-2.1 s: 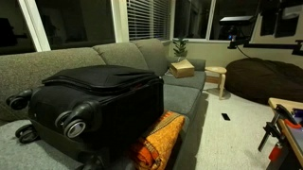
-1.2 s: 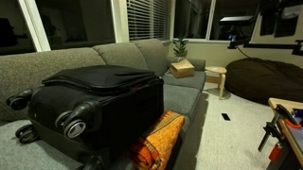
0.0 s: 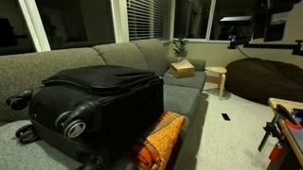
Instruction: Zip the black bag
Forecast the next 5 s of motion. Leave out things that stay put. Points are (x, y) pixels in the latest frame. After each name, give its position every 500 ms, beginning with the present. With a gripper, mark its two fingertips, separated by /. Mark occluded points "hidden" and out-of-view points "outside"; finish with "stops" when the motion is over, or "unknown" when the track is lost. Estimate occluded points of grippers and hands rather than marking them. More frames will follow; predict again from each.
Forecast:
gripper: (258, 38)/(270, 41) (219, 51)/(219, 57) (200, 53)/(194, 59) (199, 53)/(193, 59) (186, 58)/(178, 65) (181, 64)/(174, 71) (180, 65)/(173, 72) (172, 69)/(166, 76) (169, 72)/(165, 77) (170, 73)/(167, 76) (167, 75)/(164, 79)

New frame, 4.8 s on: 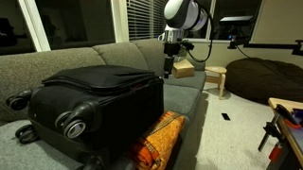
silver zipper pull: (160, 78) (160, 78) (160, 78) (160, 78) (160, 78) (160, 78) (160, 77) (160, 77) (157, 77) (153, 78) (145, 82)
gripper: (169, 75)/(167, 78) (164, 74)/(161, 78) (165, 74)/(162, 78) (167, 78)/(164, 81) (164, 81)/(163, 83) (163, 81)/(163, 82) (163, 81)/(163, 82) (162, 81)/(163, 82) (161, 80)/(161, 81) (156, 81)/(157, 82) (149, 85)/(150, 87)

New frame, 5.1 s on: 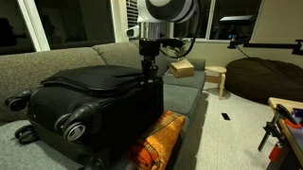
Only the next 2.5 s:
silver zipper pull: (144, 83) (135, 87) (121, 95) (116, 95) stops
gripper: (148, 86)/(149, 88) (140, 89)/(142, 91) (127, 98)/(128, 99) (125, 100)/(128, 103) (134, 96)/(139, 109) (159, 77)/(158, 91)

